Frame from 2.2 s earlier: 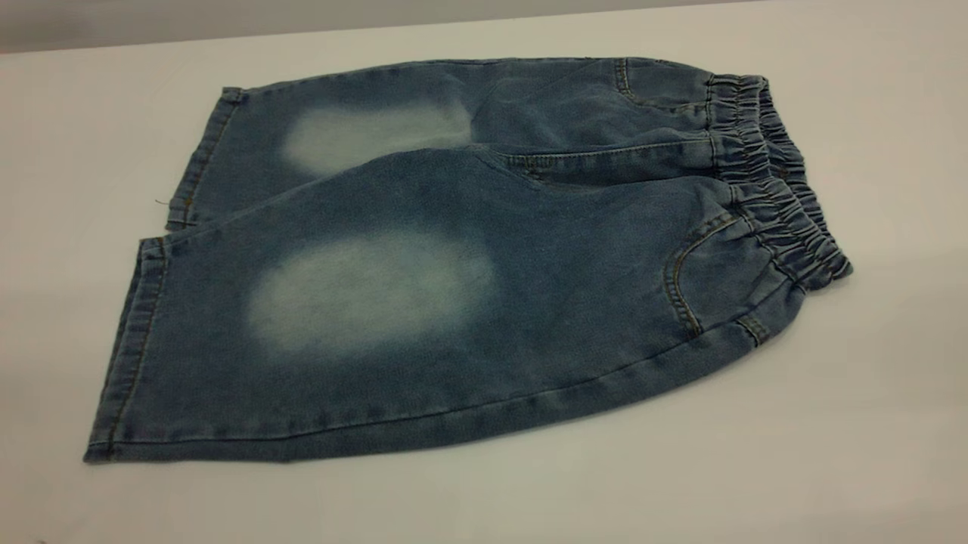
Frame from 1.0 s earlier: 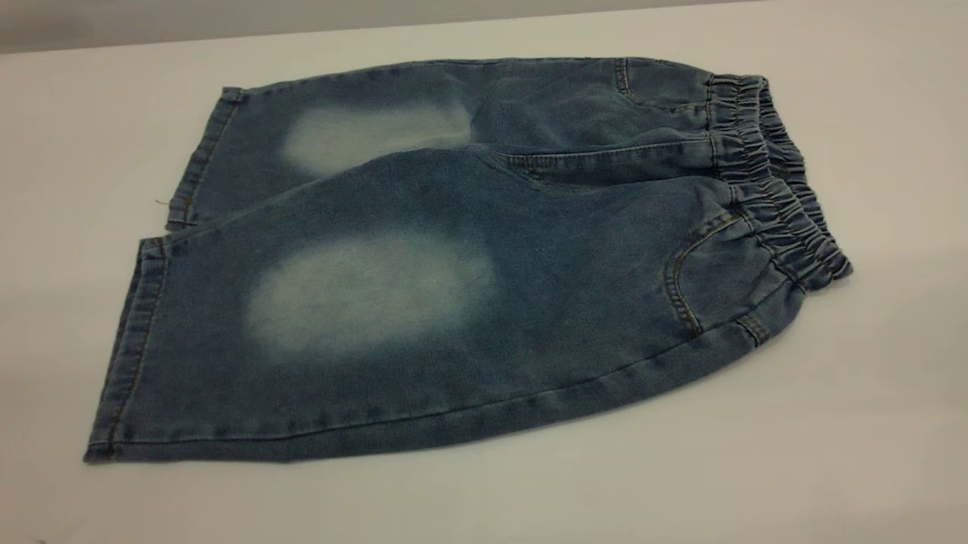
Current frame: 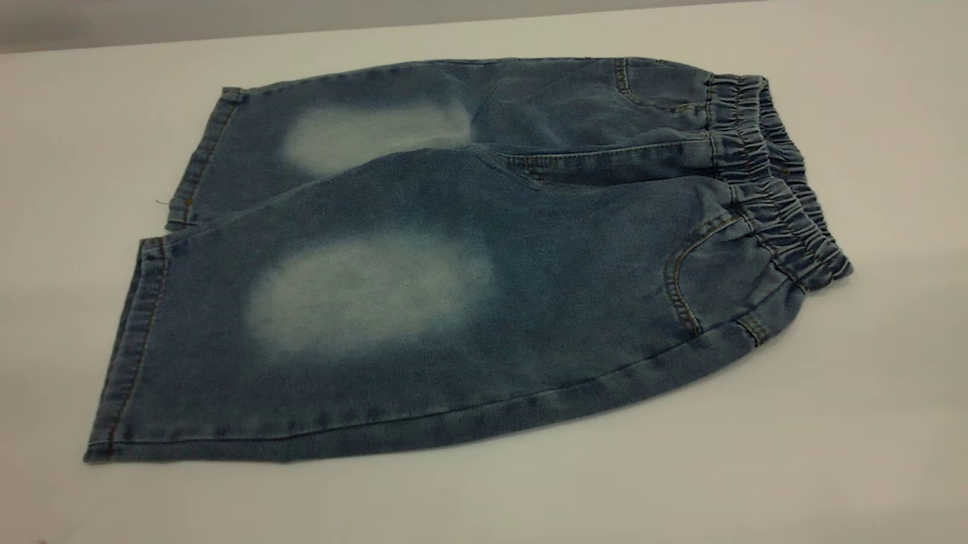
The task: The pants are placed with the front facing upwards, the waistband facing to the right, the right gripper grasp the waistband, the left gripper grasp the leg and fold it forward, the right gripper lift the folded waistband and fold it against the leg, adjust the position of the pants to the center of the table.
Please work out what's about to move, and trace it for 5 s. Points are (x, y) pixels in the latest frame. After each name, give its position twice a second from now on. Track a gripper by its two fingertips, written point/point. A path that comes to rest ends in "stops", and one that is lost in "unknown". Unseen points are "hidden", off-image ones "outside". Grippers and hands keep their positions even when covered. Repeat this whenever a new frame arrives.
robot's right gripper: outside outside outside outside outside (854, 112)/(924, 127) (806, 171)/(867, 193) (837, 162)/(881, 200) (827, 236)/(871, 270) (814, 280)/(856, 313) (797, 248)/(834, 281)

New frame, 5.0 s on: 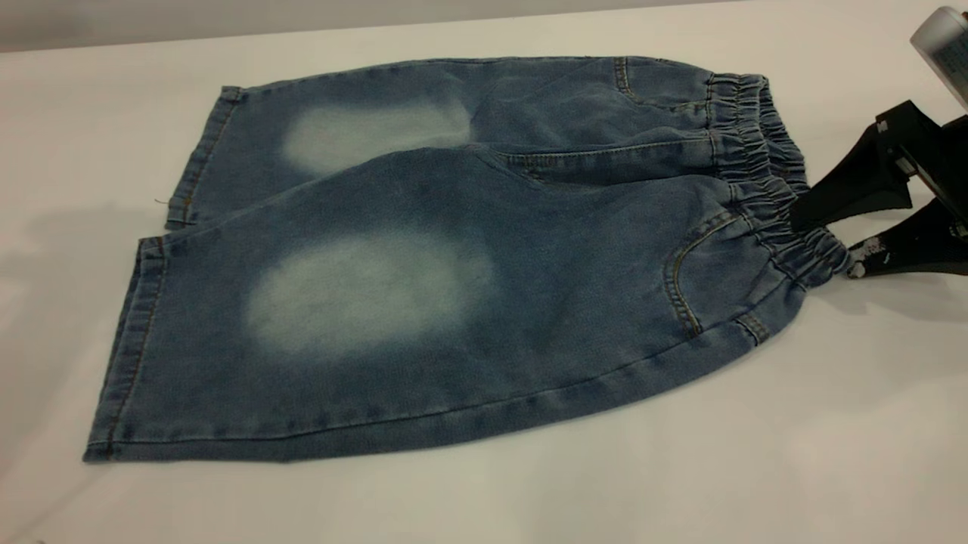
robot's left gripper: outside outside outside outside outside outside outside outside outside outside/(46, 428) (22, 431)/(71, 451)
robot's right gripper: (797, 248)/(834, 281) (787, 233)/(820, 269) (783, 221)/(816, 259) (762, 234)/(796, 268) (772, 249)/(791, 266) (781, 257)/(783, 259) stops

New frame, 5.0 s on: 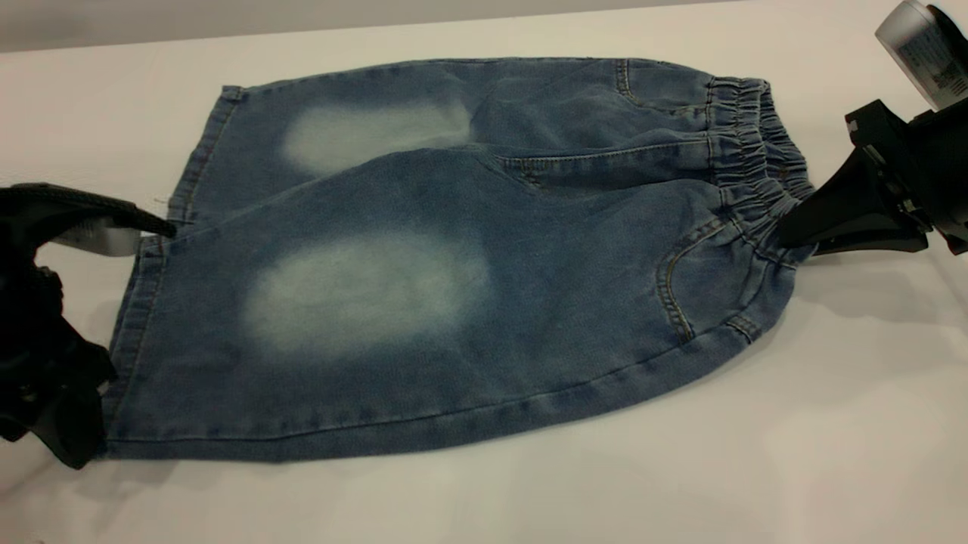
blue denim pants: (445, 254) (445, 254) (445, 255) (444, 255) (443, 255) (450, 251) (458, 240) (474, 209) (499, 171) (499, 142) (499, 116)
robot's left gripper: (24, 434)/(73, 454) (53, 409)/(102, 426) (84, 415)/(128, 439) (81, 445)/(122, 469) (99, 455)/(107, 459) (102, 407)/(109, 411) (117, 293)/(125, 298) (100, 218)/(108, 223) (138, 109)/(146, 113) (166, 0)/(174, 4) outside
robot's right gripper: (781, 261)/(783, 263) (781, 261)/(783, 263) (781, 262)/(783, 264) (782, 265)/(785, 267) (782, 265)/(785, 267) (778, 263)/(781, 265) (771, 258)/(773, 260) (781, 204)/(783, 206) (815, 119)/(817, 121) (818, 89)/(821, 91) (817, 36)/(819, 39)

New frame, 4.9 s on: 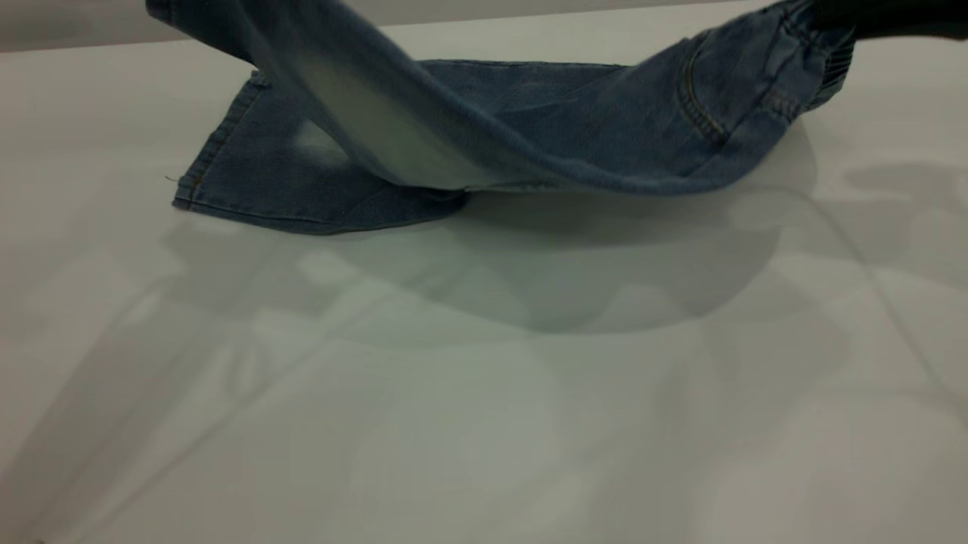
blue denim pants: (496, 121) (512, 90) (531, 81) (543, 77) (545, 79) (547, 81) (548, 83) (546, 83) (543, 83) (534, 85) (511, 94)
robot's right gripper: (817, 47)/(819, 50) outside outside outside outside (840, 4)/(843, 6) (834, 6)/(837, 8) (837, 5)/(840, 8) (836, 4)/(841, 8) outside/(864, 23) outside/(868, 24)

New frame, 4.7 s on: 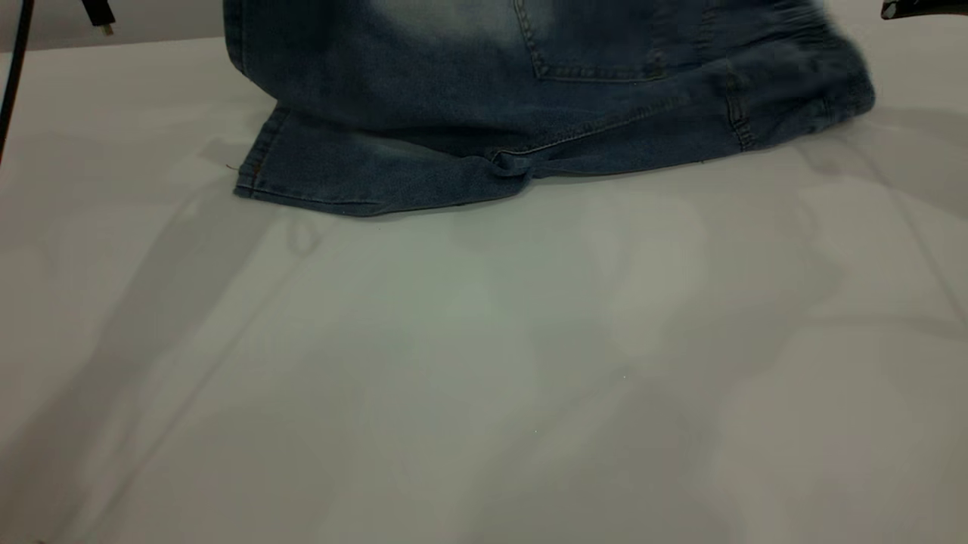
blue denim pants: (529, 86) (500, 98) (493, 104) (492, 109) stops
robot's left gripper: outside (263, 9)/(272, 9) (260, 21)/(270, 21) (240, 22)/(291, 22) (239, 14)/(295, 12) (240, 10)/(295, 9) (239, 15)/(295, 14) stops
robot's right gripper: outside/(868, 24) outside/(868, 24) outside/(870, 24) outside/(870, 24) outside/(847, 30) (814, 45)/(840, 98) (825, 62)/(855, 109) (804, 50)/(833, 100) (793, 61)/(820, 109) (780, 55)/(801, 102) (754, 66)/(773, 110)

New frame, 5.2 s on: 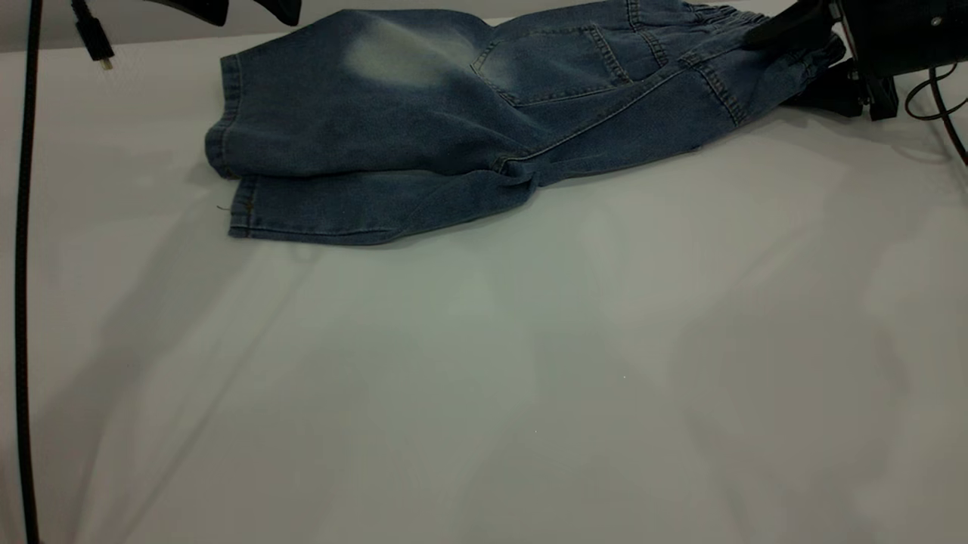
blue denim pants: (490, 113) (490, 113) (490, 109) (499, 109) (487, 114) (484, 115) (472, 114) (458, 114) (446, 113) (433, 116) (431, 116)
robot's left gripper: (238, 22)/(294, 21) (235, 15)/(290, 16) outside (440, 22)/(487, 34) (491, 80)/(533, 96) (485, 109)/(525, 128) (484, 112)/(524, 131) (483, 114)/(523, 133) (481, 115)/(521, 134) (442, 26)/(483, 50) outside
robot's right gripper: (747, 75)/(765, 113) (756, 94)/(760, 102) (763, 71)/(768, 78) (775, 58)/(780, 66) (746, 54)/(752, 61) (746, 59)/(752, 66) outside/(751, 4) outside outside stops

